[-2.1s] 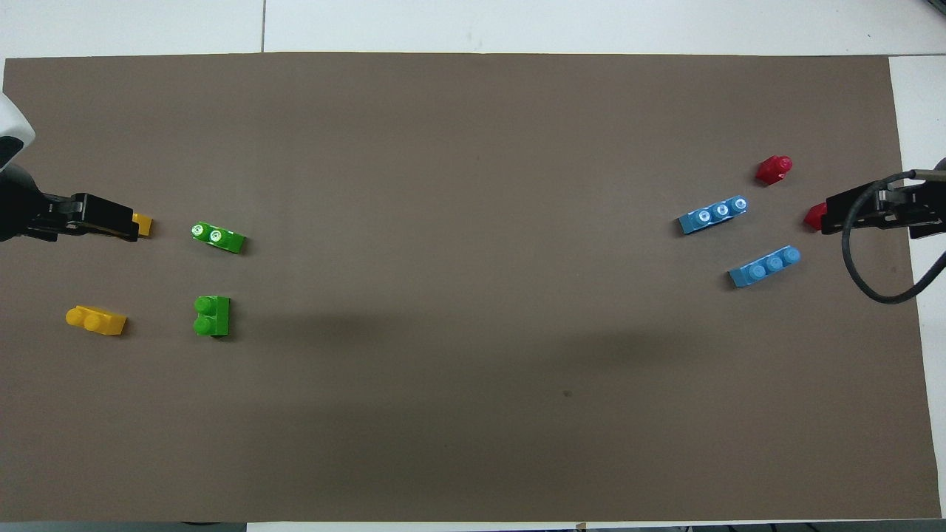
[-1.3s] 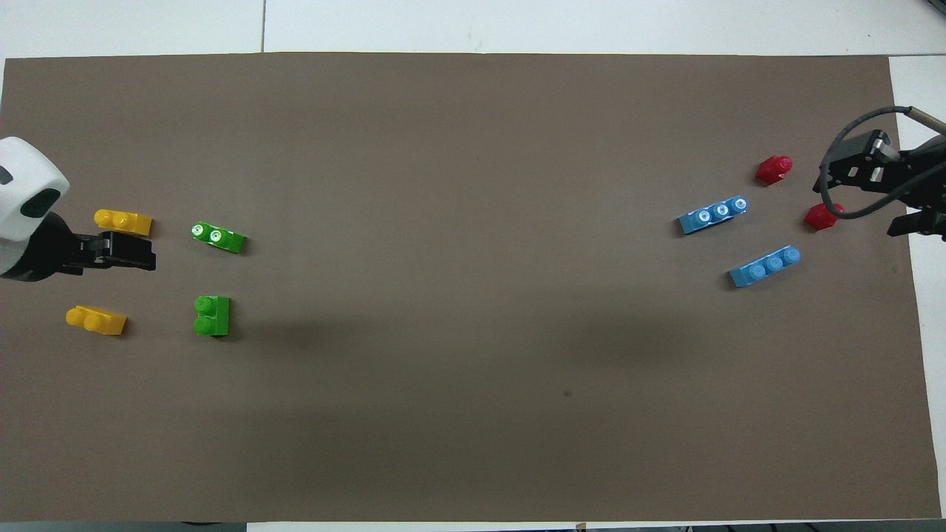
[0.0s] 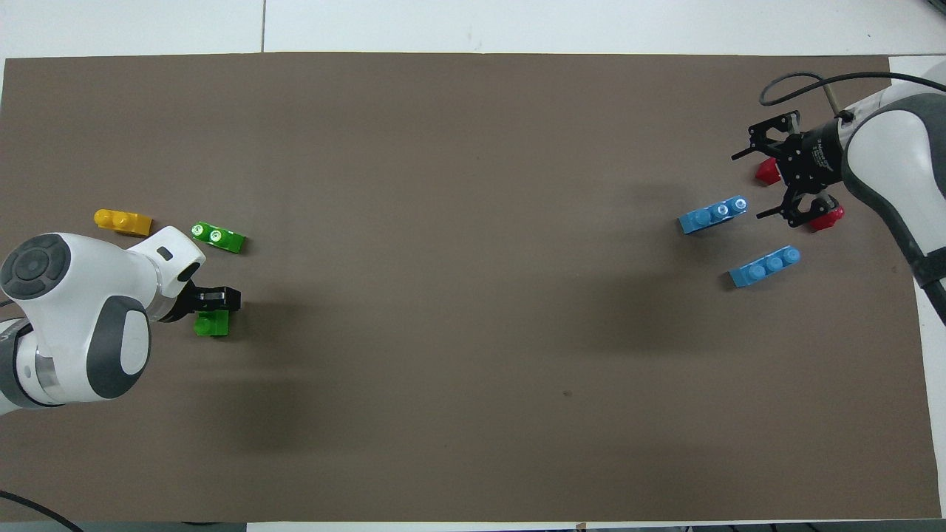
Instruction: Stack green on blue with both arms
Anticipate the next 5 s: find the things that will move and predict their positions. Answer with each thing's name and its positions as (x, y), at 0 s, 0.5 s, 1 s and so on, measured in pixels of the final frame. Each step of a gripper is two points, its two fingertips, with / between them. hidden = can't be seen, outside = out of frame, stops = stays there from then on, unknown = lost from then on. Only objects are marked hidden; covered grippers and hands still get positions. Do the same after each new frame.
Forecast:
green toy brick: (213, 315) (188, 310) (162, 306) (169, 297) (192, 283) (224, 274) (288, 271) (344, 257) (380, 232) (420, 222) (451, 219)
long blue toy brick: (712, 214) (712, 214) (712, 214) (714, 212) (716, 208) (644, 181) (508, 193) (472, 217) (466, 232) (469, 238) (471, 239)
robot's left gripper: (231, 304)/(197, 306) (194, 291)/(172, 298) (164, 284)/(141, 297) (179, 269)/(158, 290) (192, 261)/(177, 285) (212, 256)/(202, 282) (283, 253)/(278, 279) (334, 247)/(333, 272) (371, 223)/(373, 245) (414, 209)/(416, 230) (440, 206)/(441, 227)
robot's right gripper: (754, 214)/(733, 162) (747, 235)/(727, 186) (745, 232)/(728, 184) (733, 221)/(724, 197) (731, 212)/(724, 195) (681, 177)/(675, 157) (521, 200)/(518, 178) (491, 228)/(490, 208) (485, 240)/(485, 221) (485, 248)/(486, 229) (488, 248)/(489, 229)

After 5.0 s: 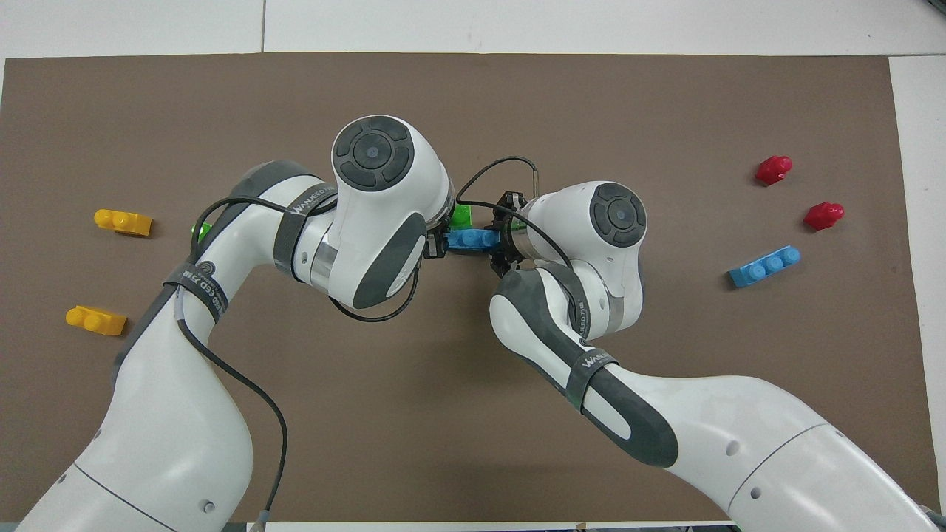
robot's left gripper: (441, 207)/(442, 227) (442, 219)/(442, 239) (452, 224)/(452, 243) (453, 226)/(452, 245) (444, 216)/(444, 248) (398, 178)/(403, 237) (276, 183)/(267, 250) (140, 214)/(100, 277) (133, 257)/(64, 288) (149, 234)/(76, 256) (149, 233)/(75, 255)
robot's right gripper: (488, 248)/(489, 229) (489, 247)/(490, 229) (489, 247)/(490, 229) (490, 248)/(490, 229) (490, 249)/(491, 228) (498, 253)/(501, 202) (563, 215)/(560, 158) (708, 190)/(672, 144) (818, 200)/(753, 183) (849, 233)/(772, 229) (863, 231)/(786, 226)

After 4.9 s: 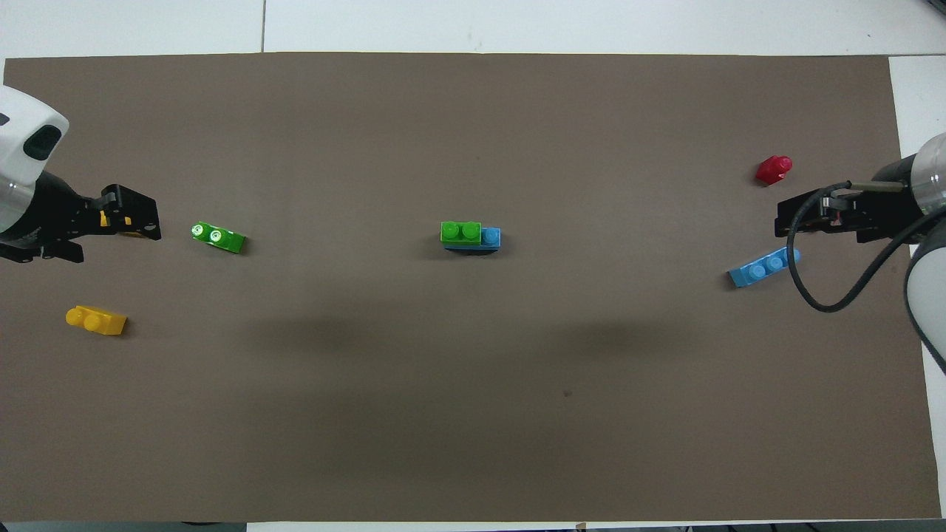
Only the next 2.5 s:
robot's left gripper: (151, 230)/(78, 252) (181, 262)/(105, 278) (170, 262)/(94, 274) (179, 259)/(102, 269) (158, 261)/(81, 274) (146, 261)/(67, 271)
robot's right gripper: (858, 232)/(781, 227) (878, 230)/(801, 222) (898, 229)/(821, 223) (910, 231)/(833, 224) (914, 233)/(836, 225) (923, 225)/(842, 219)

